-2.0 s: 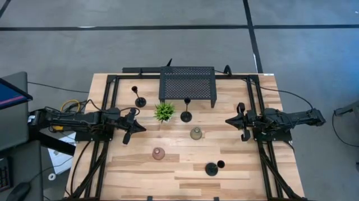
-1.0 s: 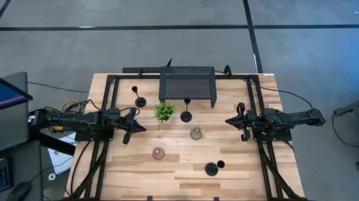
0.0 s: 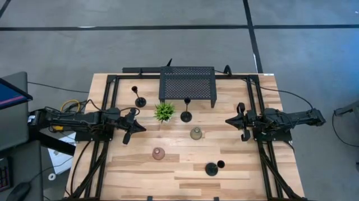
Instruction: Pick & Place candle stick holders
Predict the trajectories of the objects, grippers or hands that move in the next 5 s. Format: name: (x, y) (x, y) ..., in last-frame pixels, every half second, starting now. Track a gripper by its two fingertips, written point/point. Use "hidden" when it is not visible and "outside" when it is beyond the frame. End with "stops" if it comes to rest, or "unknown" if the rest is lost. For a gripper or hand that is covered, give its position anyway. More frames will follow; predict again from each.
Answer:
robot's left gripper: (146, 130)/(146, 130) (146, 130)/(146, 130) (146, 130)/(146, 130) (147, 129)/(147, 129) (148, 121)/(148, 121) (149, 118)/(149, 118) (149, 115)/(149, 115) (165, 114)/(165, 114) (181, 112)/(181, 112) (183, 104)/(184, 107) (183, 102)/(185, 109)

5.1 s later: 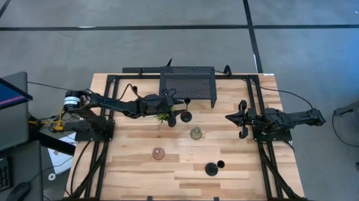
robot's left gripper: (184, 103)/(186, 110) (187, 104)/(189, 110) (188, 103)/(189, 107) (188, 104)/(189, 105) (188, 104)/(189, 105) (188, 102)/(189, 107) (188, 103)/(189, 110) (188, 103)/(190, 111) (192, 104)/(193, 111) (192, 106)/(193, 111) (193, 108)/(193, 109)

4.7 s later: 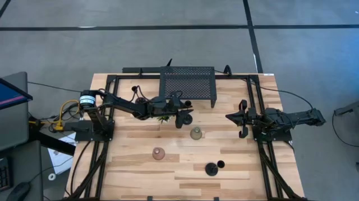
black candlestick holder: (187, 114) (187, 114) (185, 115) (178, 106) (177, 77) (177, 69) (176, 63) stops
robot's left gripper: (192, 107)/(193, 110) (193, 108)/(193, 109) (191, 109)/(191, 109) (180, 97)/(181, 98) (179, 66)/(179, 67) (174, 50)/(174, 50) (179, 52)/(179, 52) (179, 53)/(179, 53) (178, 52)/(180, 54) (179, 53)/(183, 57) (179, 52)/(183, 58)

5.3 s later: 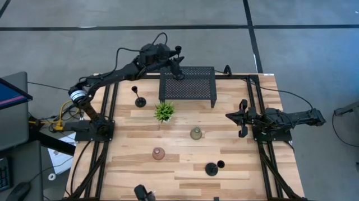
robot's left gripper: (178, 52)/(183, 57) (175, 53)/(180, 58) (172, 59)/(175, 65) (173, 82)/(173, 84) (175, 81)/(175, 82) (171, 96)/(171, 96) (157, 107)/(157, 107) (151, 116)/(151, 116) (151, 122)/(151, 122) stops
robot's right gripper: (226, 115)/(226, 115) (225, 115)/(225, 115) (225, 115)/(225, 115) (225, 115)/(225, 115) (225, 115)/(225, 115) (225, 115)/(225, 115) (225, 115)/(225, 115) (225, 115)/(225, 115) (228, 132)/(228, 132) (227, 140)/(227, 140) (228, 149)/(224, 144)

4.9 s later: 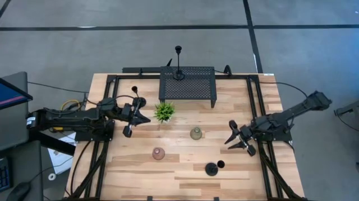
black candlestick holder: (214, 168) (214, 168) (214, 168) (214, 168) (215, 169) (215, 168) (211, 155) (208, 132) (201, 103) (196, 77) (198, 68)
robot's right gripper: (228, 148)/(225, 144) (224, 153)/(220, 147) (219, 165)/(215, 159) (218, 172)/(214, 166) (217, 170)/(214, 167) (214, 167)/(214, 166) (213, 152)/(213, 152) (209, 125)/(209, 125) (203, 95)/(203, 95) (194, 68)/(194, 68) (197, 59)/(197, 59)

